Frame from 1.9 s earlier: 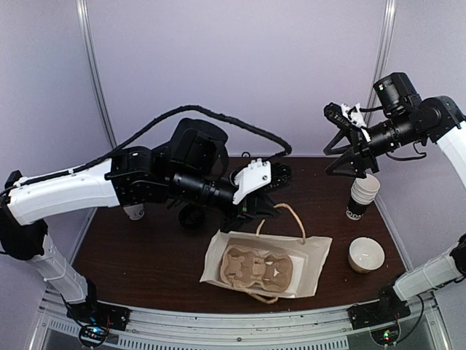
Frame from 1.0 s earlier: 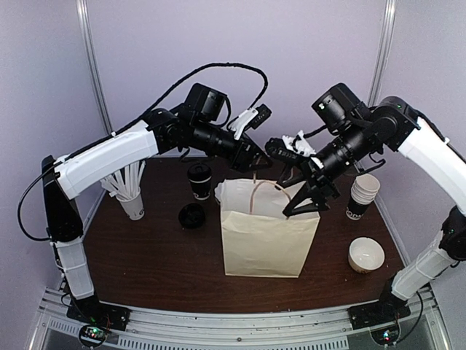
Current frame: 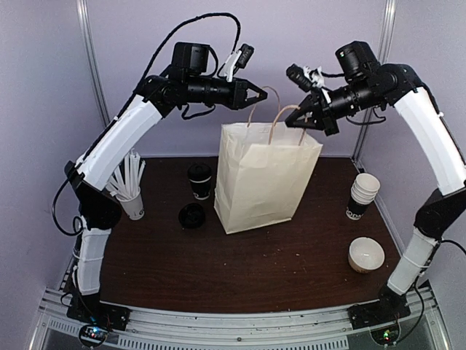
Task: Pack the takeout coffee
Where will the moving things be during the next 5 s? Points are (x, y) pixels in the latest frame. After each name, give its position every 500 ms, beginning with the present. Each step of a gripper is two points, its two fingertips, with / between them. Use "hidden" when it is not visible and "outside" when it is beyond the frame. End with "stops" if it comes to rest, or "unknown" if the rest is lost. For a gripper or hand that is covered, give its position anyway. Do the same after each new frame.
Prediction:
cream paper bag: (264, 176) (284, 195) (266, 200) (265, 205) (271, 205) (279, 213) (287, 236) (288, 243) (287, 230) (278, 216) (272, 211)
brown pulp cup carrier: hidden hidden hidden hidden hidden hidden (274, 233) (275, 238) (275, 242) hidden hidden
robot's left gripper: (268, 99)/(268, 99) (263, 102)/(263, 102) (267, 102)/(268, 102) (267, 123)/(267, 123) (269, 141)/(269, 141) (285, 171)/(285, 171) (293, 232)/(293, 232) (292, 235)/(292, 235) (297, 179)/(298, 180) (271, 159)/(276, 163) (260, 138)/(271, 150)
robot's right gripper: (287, 126)/(287, 126) (293, 132)/(293, 132) (280, 135)/(280, 135) (272, 171)/(272, 171) (282, 200)/(273, 172) (351, 186)/(337, 145) (340, 186)/(331, 151) (336, 187)/(329, 153) (338, 189)/(331, 156) (338, 192)/(332, 159) (334, 192)/(329, 160)

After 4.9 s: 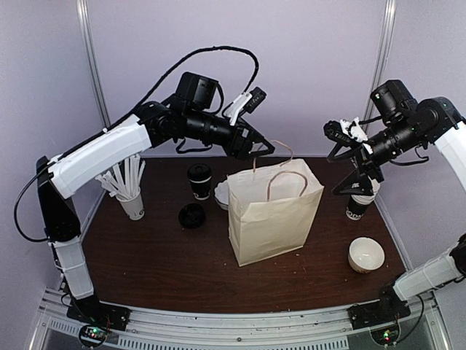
black lidded coffee cup: (200, 182) (200, 182) (200, 182) (200, 182) (200, 182) (200, 182) (201, 182) (200, 183) (199, 175) (201, 207) (217, 256)
robot's left gripper: (263, 140)/(274, 151) (199, 121)/(218, 137) (183, 147)/(204, 154) (191, 157)/(211, 161) (192, 162)/(212, 166) (193, 167)/(212, 171) (194, 167)/(212, 173) (193, 169)/(210, 174) (189, 141)/(206, 148) (181, 184)/(195, 201) (216, 239)/(221, 268)
robot's right gripper: (334, 192)/(329, 160) (327, 183)/(329, 155) (322, 178)/(330, 155) (321, 182)/(329, 159) (321, 182)/(329, 159) (321, 183)/(329, 160) (321, 183)/(329, 160) (321, 184)/(328, 161) (322, 184)/(329, 160) (324, 182)/(331, 159) (326, 182)/(334, 160)

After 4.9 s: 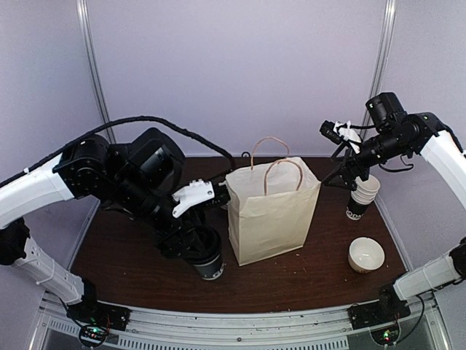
black lidded coffee cup: (205, 253) (248, 265) (291, 276) (295, 277) (295, 276) (295, 276) (295, 276) (295, 276) (295, 276) (295, 276) (310, 264)
robot's left gripper: (199, 226)/(206, 253) (270, 251)/(275, 278) (295, 254)/(301, 281) (303, 242)/(307, 277) (269, 158)/(277, 202) (212, 145)/(236, 165) (206, 141)/(231, 158) (204, 144)/(228, 161) (203, 145)/(228, 162) (203, 145)/(227, 162) (224, 139)/(247, 155)
robot's right gripper: (325, 183)/(332, 160) (329, 177)/(340, 158) (331, 180)/(343, 160) (340, 188)/(349, 166) (348, 239)/(342, 211) (320, 269)/(304, 238) (306, 280)/(289, 250) (306, 283)/(289, 254) (304, 283)/(288, 257) (304, 282)/(289, 259) (319, 268)/(307, 244)

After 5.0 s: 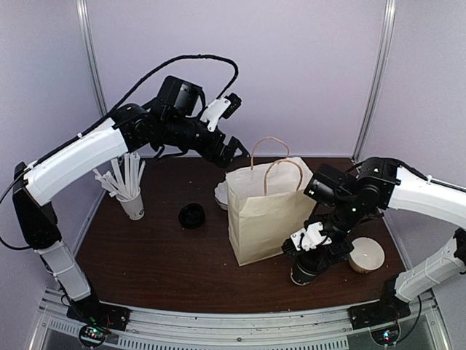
cream paper bag: (271, 210) (271, 210) (271, 210) (272, 210) (266, 203) (262, 204) (266, 211) (267, 213) (269, 221) (270, 224) (270, 226)
black lidded coffee cup: (310, 264) (336, 229) (343, 182) (336, 147) (314, 154) (287, 176) (282, 195) (285, 209) hidden hidden hidden
robot's left gripper: (224, 139)/(247, 155) (253, 149)/(268, 159) (264, 150)/(270, 155) (265, 144)/(266, 145) (268, 136)/(268, 136) (269, 146)/(269, 146) (266, 140)/(274, 148) (251, 144)/(259, 161) (238, 158)/(251, 170) (239, 173)/(251, 185) (242, 182)/(252, 193)
robot's right gripper: (319, 268)/(307, 244) (347, 234)/(346, 210) (354, 181)/(357, 157) (351, 146)/(356, 122) (331, 160)/(330, 132) (300, 180)/(297, 152) (293, 206)/(288, 177) (300, 220)/(291, 191) (299, 231)/(285, 203) (304, 242)/(288, 216) (289, 233)/(276, 208)

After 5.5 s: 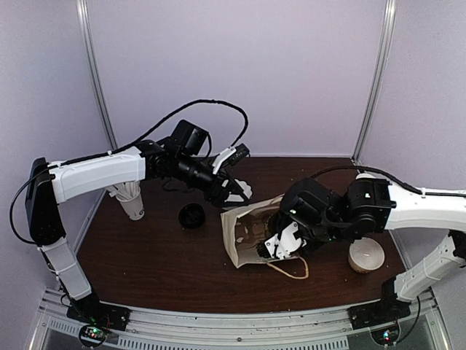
cream paper bag: (270, 229) (267, 228) (268, 230) (269, 223) (267, 217) (269, 220) (270, 223) (270, 224) (269, 223) stops
black lidded coffee cup: (285, 226) (278, 222) (278, 222) (277, 220) hidden hidden hidden hidden hidden hidden hidden
robot's left gripper: (242, 192)/(248, 203) (243, 195)/(249, 205) (243, 196)/(248, 207) (242, 195)/(247, 206) (241, 192)/(246, 203) (236, 189)/(242, 201) (229, 167)/(237, 179) (238, 168)/(245, 178) (252, 176)/(256, 182) (254, 175)/(255, 176) (255, 174)/(255, 174)
robot's right gripper: (293, 239)/(282, 214) (287, 231)/(278, 206) (288, 233)/(280, 209) (285, 232)/(278, 208) (279, 223)/(275, 200) (282, 230)/(278, 209) (282, 238)/(278, 217) (282, 240)/(279, 218) (280, 239)/(277, 217) (278, 239)/(276, 217) (277, 241)/(273, 219)

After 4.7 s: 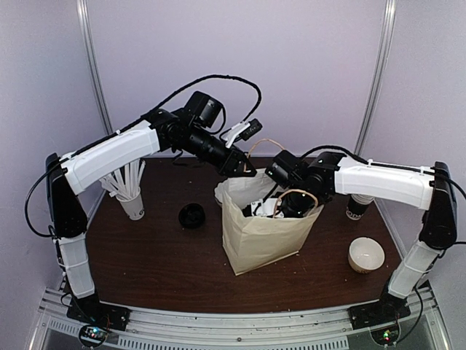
cream paper bag: (269, 220) (268, 220) (267, 219) (267, 219) (268, 220) (270, 224) (264, 226) (252, 212) (249, 222) (245, 239) (238, 242)
black lidded coffee cup: hidden hidden hidden hidden hidden hidden hidden (265, 227) (263, 233) (263, 245) (262, 249)
robot's left gripper: (255, 174)/(255, 174) (255, 174)/(255, 174) (256, 174)/(257, 174) (257, 174)/(257, 174) (257, 174)/(257, 174) (257, 176)/(257, 176) (255, 178)/(255, 178) (245, 170)/(245, 170) (246, 196)/(249, 218) (245, 208)/(250, 234) (240, 190)/(249, 230)
robot's right gripper: (276, 240)/(274, 218) (275, 240)/(272, 218) (273, 239)/(272, 218) (273, 240)/(271, 218) (271, 242)/(270, 217) (268, 236)/(267, 206) (266, 213)/(265, 179) (306, 167)/(306, 135) (334, 163)/(339, 137) (332, 168)/(337, 143) (332, 171)/(336, 146)

